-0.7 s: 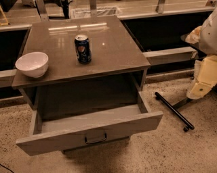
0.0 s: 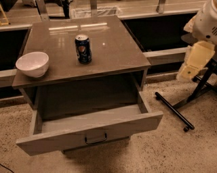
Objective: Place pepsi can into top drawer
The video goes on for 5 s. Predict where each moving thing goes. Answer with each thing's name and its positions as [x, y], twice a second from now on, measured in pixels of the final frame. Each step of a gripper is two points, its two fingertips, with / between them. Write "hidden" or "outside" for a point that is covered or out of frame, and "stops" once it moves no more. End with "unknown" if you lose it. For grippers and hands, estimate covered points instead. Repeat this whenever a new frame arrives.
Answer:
robot gripper: [181, 79]/[185, 28] [157, 50]/[170, 9] [127, 27]/[142, 0] [113, 22]/[128, 0] [108, 21]/[122, 0] [103, 29]/[118, 6] [92, 50]/[105, 22] [81, 62]/[94, 36] [74, 63]/[87, 38] [71, 57]/[83, 35] [72, 47]/[78, 35]

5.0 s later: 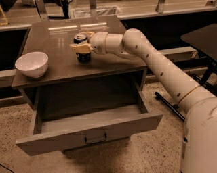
blue pepsi can: [82, 48] [89, 49] [95, 49] [99, 53] [101, 62] [102, 72] [108, 83] [117, 92] [123, 93] [127, 94] [126, 96]
robot gripper: [72, 47]/[78, 35] [78, 47]/[83, 35] [85, 47]/[88, 34] [90, 51]/[92, 38] [91, 62]/[92, 49] [93, 73]/[93, 60] [99, 86]/[99, 73] [109, 95]/[108, 82] [116, 96]/[115, 84] [119, 97]/[119, 85] [119, 98]/[118, 86]

